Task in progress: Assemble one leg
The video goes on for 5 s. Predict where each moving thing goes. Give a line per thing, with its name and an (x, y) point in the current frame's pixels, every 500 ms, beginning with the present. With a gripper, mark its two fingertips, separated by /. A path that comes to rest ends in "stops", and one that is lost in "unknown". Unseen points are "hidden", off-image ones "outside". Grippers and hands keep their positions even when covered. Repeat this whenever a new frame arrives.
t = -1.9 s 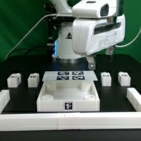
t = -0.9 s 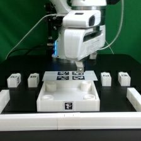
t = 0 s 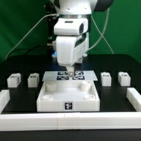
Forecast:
white square tabletop: (68, 97) (68, 97) (68, 97) (68, 97) (69, 96) (71, 96) (75, 97) (95, 101) (105, 104) (106, 104) (106, 104)
gripper: (72, 76)/(78, 69) (72, 80)/(72, 73) (73, 82)/(72, 74) (74, 89)/(72, 80) (73, 86)/(73, 83) (73, 85)/(73, 84) (79, 86)/(79, 85) (95, 89)/(94, 88) (106, 92)/(105, 91) (106, 94)/(105, 91) (107, 97)/(104, 88)

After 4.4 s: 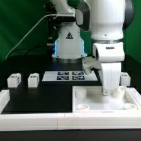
gripper: (106, 93)/(105, 92) (107, 97)/(104, 88) (101, 91)/(99, 83) (96, 80)/(97, 73) (93, 80)/(100, 73) (94, 78)/(111, 74) (110, 76)/(129, 74) (118, 76)/(138, 75) (113, 75)/(132, 74) (114, 74)/(132, 74) (116, 77)/(134, 76)

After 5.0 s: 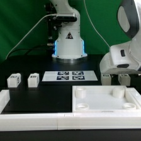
white table leg with tags: (124, 79) (124, 79) (124, 79) (124, 79) (124, 79) (123, 76) (118, 67) (118, 65) (118, 61) (118, 57) (114, 62)
gripper: (116, 77)/(134, 76) (116, 77)/(133, 77) (115, 79)/(133, 78) (115, 80)/(132, 80) (119, 80)/(127, 80) (119, 78)/(127, 78) (112, 64)/(120, 64) (115, 67)/(123, 67) (113, 61)/(122, 60) (113, 56)/(122, 56) (109, 62)/(118, 61)

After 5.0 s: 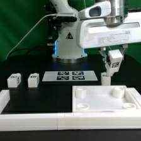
white table leg with tags: (114, 62) (117, 64) (119, 67) (122, 69) (123, 73) (126, 78) (131, 87) (132, 91) (132, 93) (132, 94) (133, 94)
gripper: (109, 62)/(118, 61) (110, 62)/(120, 61) (107, 64)/(117, 63) (117, 67)/(128, 66) (117, 69)/(128, 69) (121, 75)/(132, 74) (125, 82)/(136, 81) (127, 87)/(137, 86) (126, 89)/(136, 88) (126, 90)/(137, 89) (119, 90)/(140, 88)

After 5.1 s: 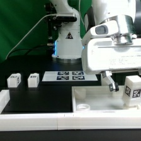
gripper: (118, 90)/outside (119, 83)/outside (119, 79)/outside (118, 78)/outside (123, 81)/outside (122, 86)/outside (128, 85)/(138, 82) (126, 85)/(138, 82) (128, 83)/outside (129, 82)/(140, 85) (131, 81)/(140, 86)

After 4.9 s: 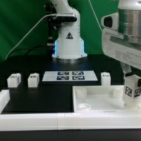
gripper: (131, 81)/(140, 86) (126, 79)/outside (121, 83)/outside (121, 88)/outside (125, 88)/(140, 83) (128, 87)/(138, 84) (127, 86)/(140, 86) (128, 84)/(140, 87) (131, 83)/(139, 89) (129, 81)/outside (122, 83)/outside

